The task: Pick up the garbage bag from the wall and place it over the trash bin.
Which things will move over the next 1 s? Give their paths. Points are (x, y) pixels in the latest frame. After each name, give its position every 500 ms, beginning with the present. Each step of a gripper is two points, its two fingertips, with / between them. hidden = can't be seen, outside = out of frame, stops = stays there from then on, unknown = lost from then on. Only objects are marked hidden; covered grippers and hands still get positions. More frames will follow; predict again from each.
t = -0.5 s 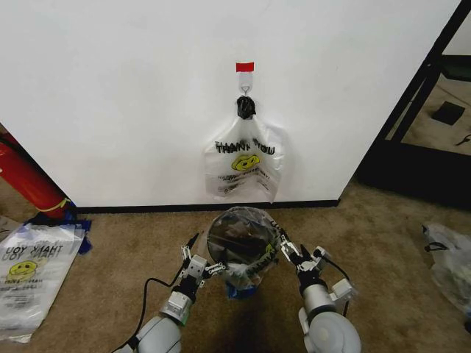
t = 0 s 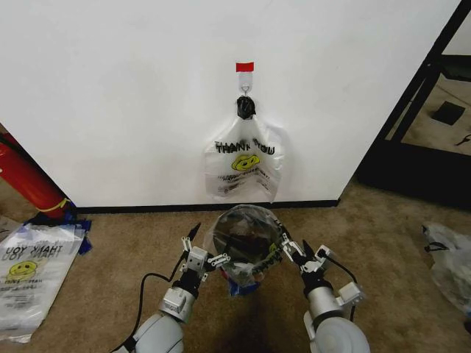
robot's left gripper: (201, 225)/(229, 237) (155, 210)/(185, 210) (140, 214)/(173, 213)
robot's right gripper: (301, 240)/(284, 228) (341, 248)/(317, 237) (392, 244)/(347, 236)

